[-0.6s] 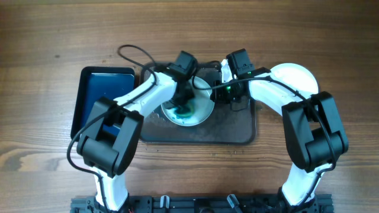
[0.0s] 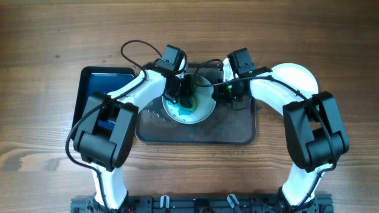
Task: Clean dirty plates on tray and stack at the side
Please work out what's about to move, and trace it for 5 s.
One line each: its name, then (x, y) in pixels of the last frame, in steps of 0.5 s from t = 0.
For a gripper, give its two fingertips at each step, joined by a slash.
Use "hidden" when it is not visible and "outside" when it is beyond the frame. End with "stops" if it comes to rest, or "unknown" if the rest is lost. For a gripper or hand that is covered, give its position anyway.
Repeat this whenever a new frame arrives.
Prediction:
white plate with blue smears: (189, 99) (189, 99) (190, 99) (194, 98) (197, 96) (200, 83) (213, 55) (221, 73) (297, 69) (290, 88) (290, 88)
green sponge: (187, 104) (189, 103) (186, 101) (167, 94) (148, 87) (145, 86) (145, 86) (150, 85) (152, 84) (152, 82) (117, 93)
robot's left gripper: (188, 93)/(188, 93) (193, 99)/(193, 99) (171, 93)/(171, 93) (194, 102)/(194, 102) (142, 77)/(142, 77) (142, 79)/(142, 79) (143, 79)/(143, 79) (148, 77)/(148, 77) (149, 76)/(149, 76) (149, 74)/(149, 74) (117, 84)/(117, 84)
robot's right gripper: (214, 97)/(214, 97) (213, 98)/(214, 98) (214, 98)/(214, 98) (214, 98)/(214, 98) (224, 97)/(224, 97) (231, 74)/(231, 74) (237, 56)/(237, 56) (250, 68)/(251, 68) (320, 86)/(321, 86) (310, 102)/(316, 108) (272, 58)/(283, 62)

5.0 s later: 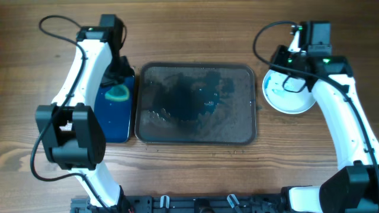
green sponge: (117, 93) (108, 102) (103, 107) stops
robot's left gripper: (117, 84)/(117, 84) (90, 109)/(114, 103) (75, 77)/(106, 66) (76, 77)/(107, 66) (76, 78)/(107, 67) (76, 78)/(107, 67) (76, 78)/(107, 67) (76, 78)/(107, 67) (68, 70)/(101, 61) (85, 111)/(117, 106) (88, 117)/(119, 111)
robot's right gripper: (272, 58)/(283, 62) (263, 57)/(275, 60) (257, 58)/(280, 61) (276, 56)/(314, 55) (266, 65)/(302, 56) (257, 112)/(289, 103) (257, 114)/(287, 106) stops

